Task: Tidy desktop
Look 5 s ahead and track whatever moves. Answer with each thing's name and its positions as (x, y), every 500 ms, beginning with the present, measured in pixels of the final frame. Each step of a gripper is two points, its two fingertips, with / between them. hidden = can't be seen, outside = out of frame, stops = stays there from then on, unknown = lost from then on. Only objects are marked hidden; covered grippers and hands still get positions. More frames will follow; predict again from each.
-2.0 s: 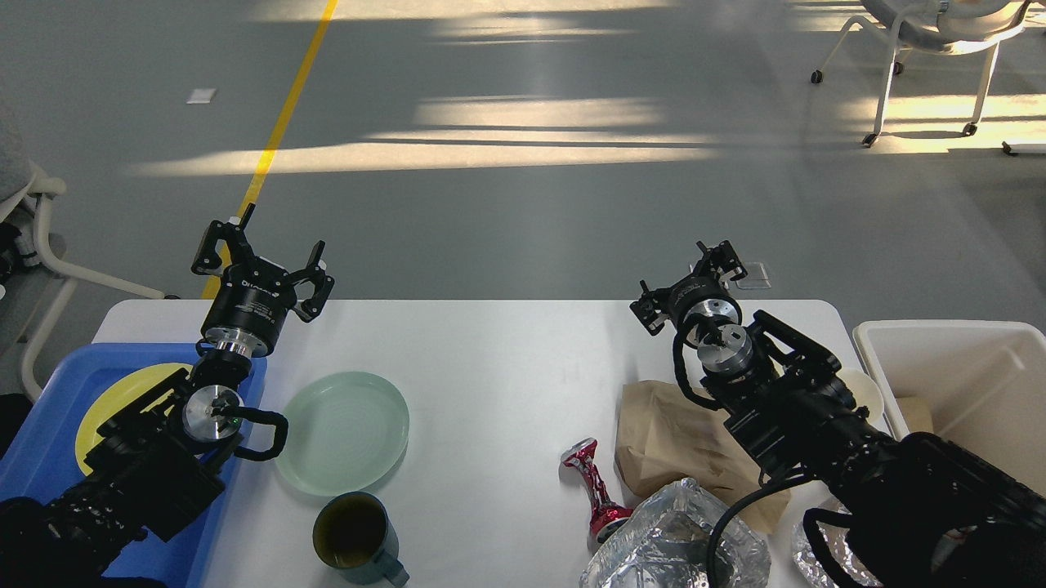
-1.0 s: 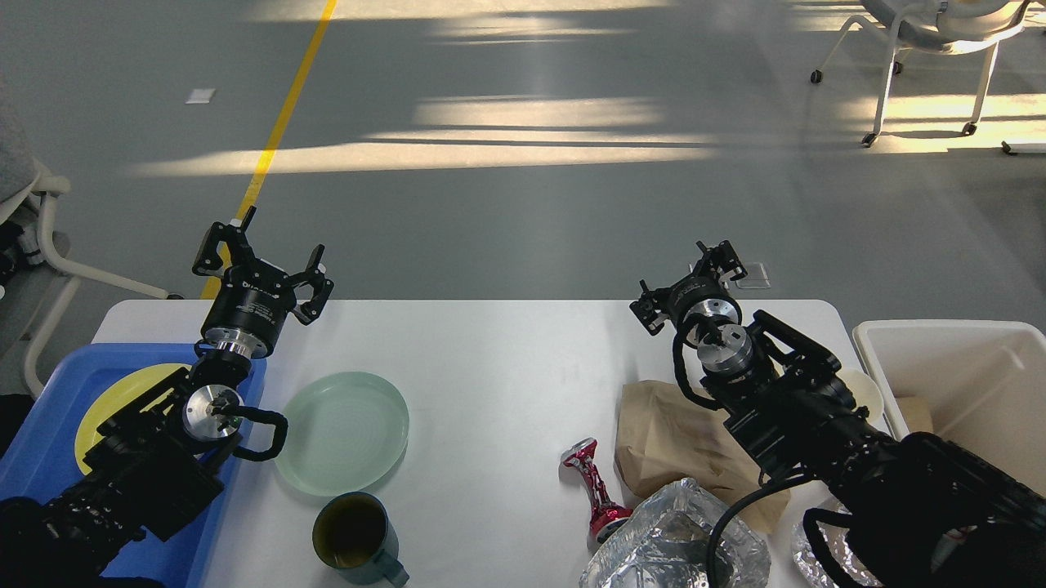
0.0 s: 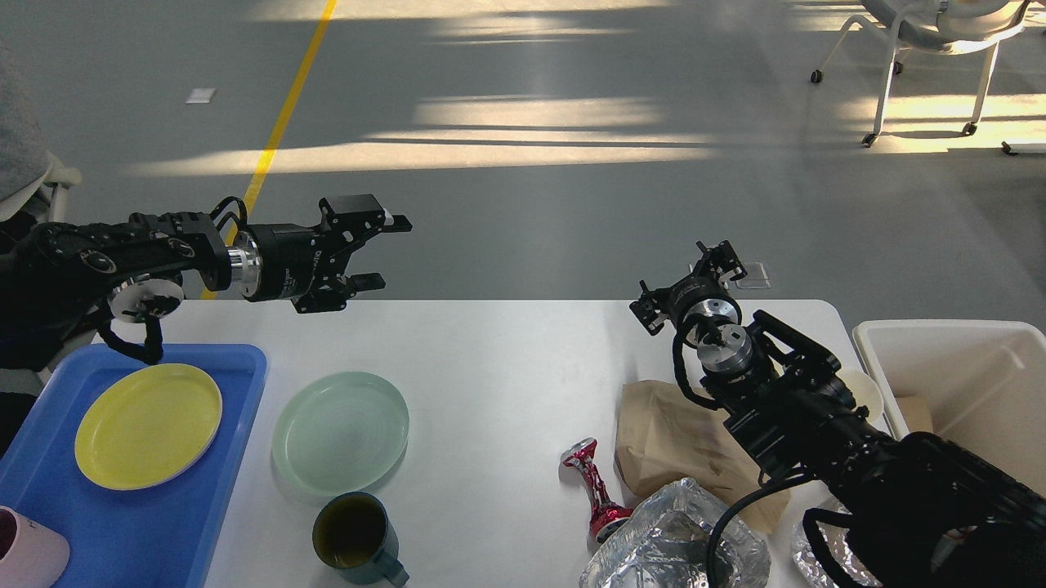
robot's left gripper: (407, 215)/(386, 269) (382, 188)/(329, 226) (383, 172)/(311, 204) (342, 162)/(252, 174) (311, 195)/(214, 186) (316, 429)/(234, 433) (331, 509)/(261, 509) (354, 538)/(288, 533) (335, 553)/(316, 549) (344, 533)/(344, 533) (338, 532)/(338, 532)

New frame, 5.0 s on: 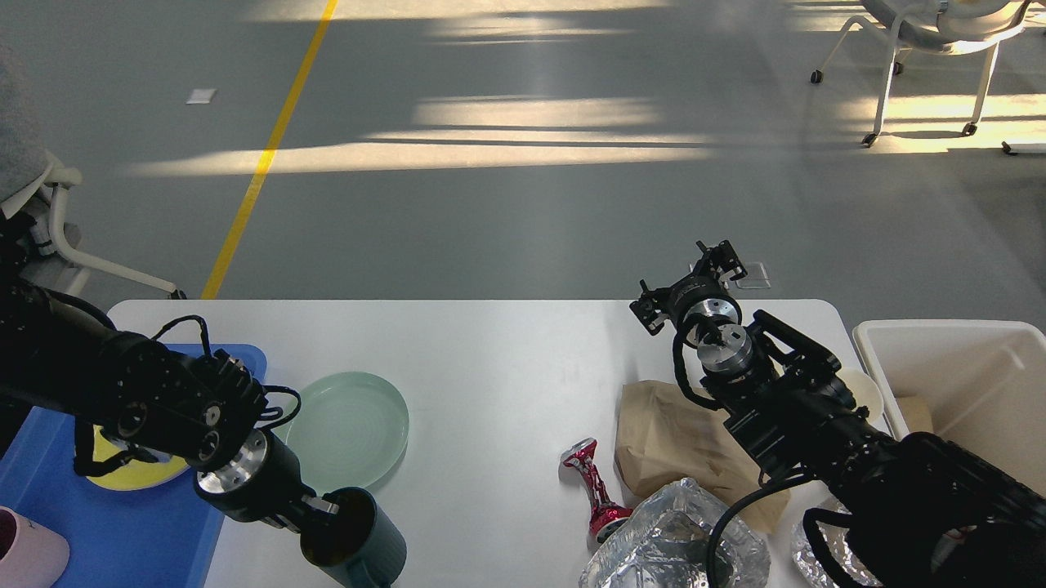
dark teal mug: (353, 539) (316, 303) (289, 159) (254, 230) (214, 368) (170, 439) (126, 509) (118, 538) stops
robot's left gripper: (334, 530)/(334, 530) (279, 350)/(279, 350) (278, 41)/(278, 41) (251, 57)/(251, 57) (188, 389)/(188, 389) (136, 508)/(136, 508) (89, 510)/(89, 510) (108, 524)/(74, 522) (122, 521)/(51, 518) (156, 412)/(79, 424) (267, 150)/(192, 161)

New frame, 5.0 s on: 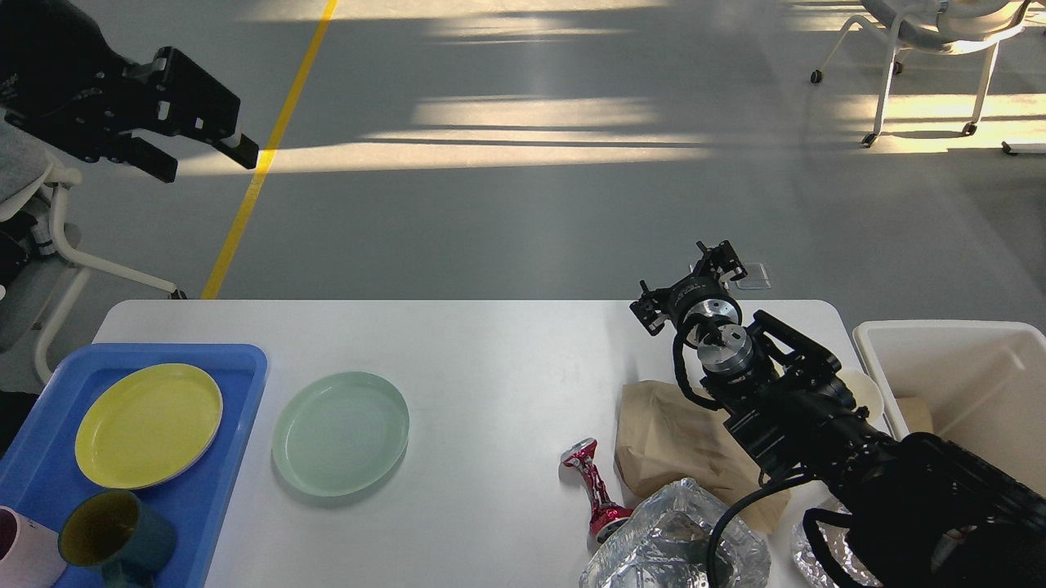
pale green plate: (340, 433) (340, 433) (340, 433) (340, 433) (340, 433) (340, 433) (340, 433) (340, 436) (348, 455) (364, 457) (368, 456)
robot's left gripper: (258, 161)/(184, 173) (338, 176)/(263, 180) (311, 381)/(251, 385) (295, 457)/(241, 460) (290, 463)/(238, 478) (305, 470)/(264, 487) (287, 454)/(260, 467) (287, 470)/(275, 476) (283, 479)/(283, 479) (296, 438)/(296, 438) (291, 446)/(267, 456)

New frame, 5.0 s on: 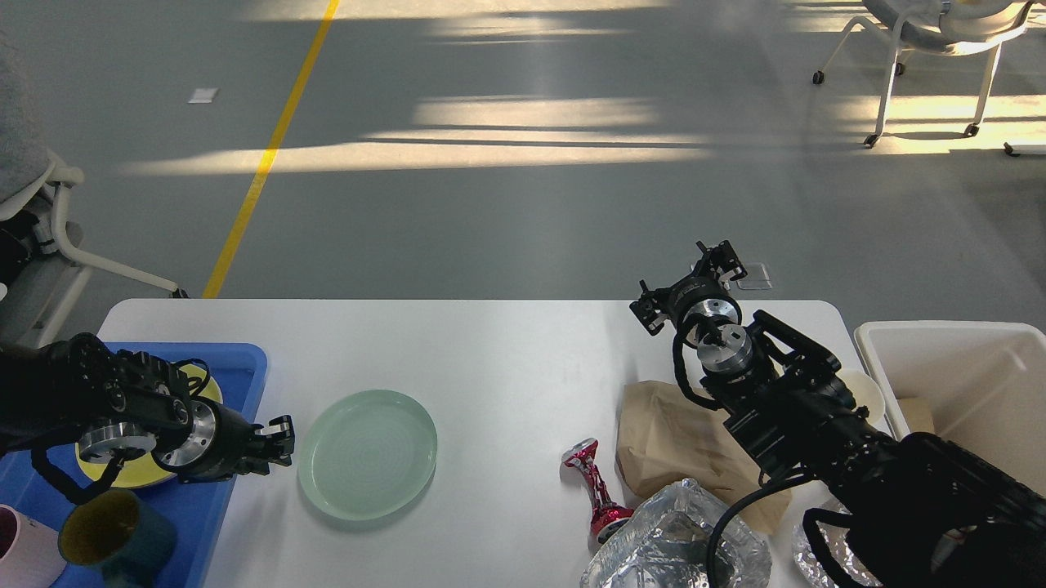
pale green plate: (368, 456) (368, 456) (368, 456) (369, 455) (365, 443) (342, 354) (317, 117) (224, 128) (150, 298) (131, 357) (158, 403)
robot's left gripper: (291, 448)/(265, 459) (295, 467)/(264, 480) (297, 465)/(286, 470) (295, 472)/(295, 472) (295, 457)/(295, 457) (272, 372)/(272, 372) (216, 76)/(216, 76) (123, 63)/(123, 63) (50, 339)/(50, 339) (21, 382)/(21, 382) (82, 410)/(65, 419)

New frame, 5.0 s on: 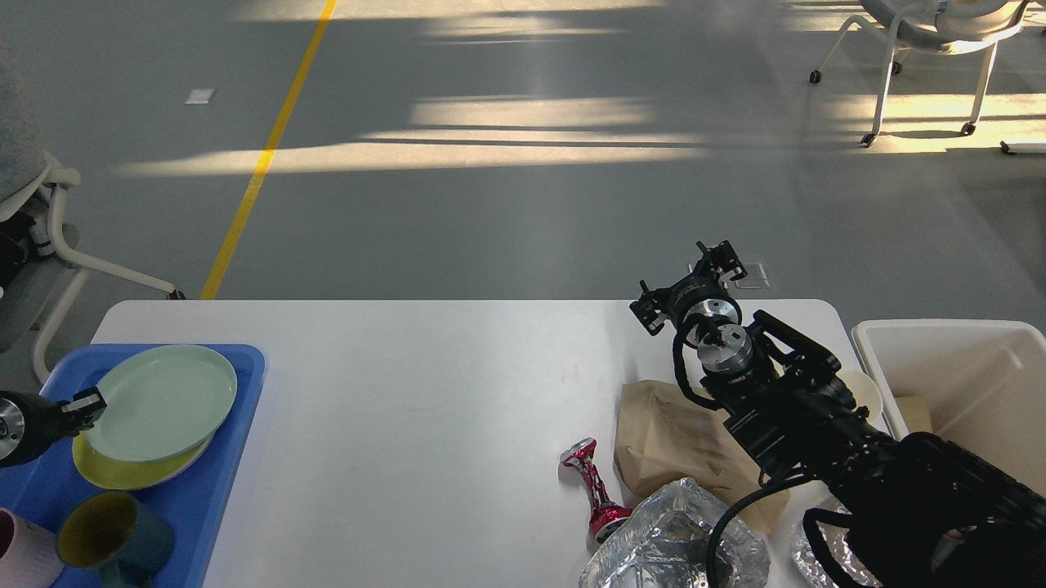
pale green plate: (159, 403) (163, 408) (163, 408) (163, 408) (158, 411) (149, 422) stops
robot's left gripper: (82, 410)/(65, 419) (92, 414)/(48, 437) (113, 389)/(74, 410) (139, 416)/(101, 437) (142, 430)/(104, 451) (132, 443)/(93, 464) (107, 380)/(69, 405) (160, 365)/(119, 388) (227, 315)/(176, 332) (243, 97)/(172, 115) outside

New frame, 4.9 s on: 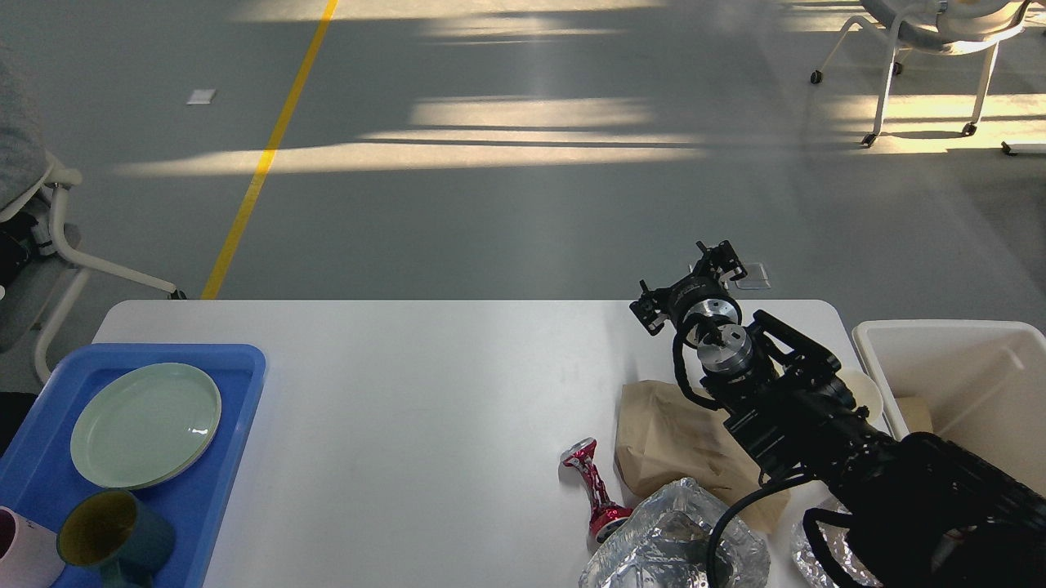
robot's left gripper: outside outside outside outside outside/(254, 0) outside/(248, 39) (244, 51)/(282, 117) (299, 146)/(332, 203) (301, 165)/(333, 221) (316, 196)/(347, 250) (309, 198)/(341, 251)

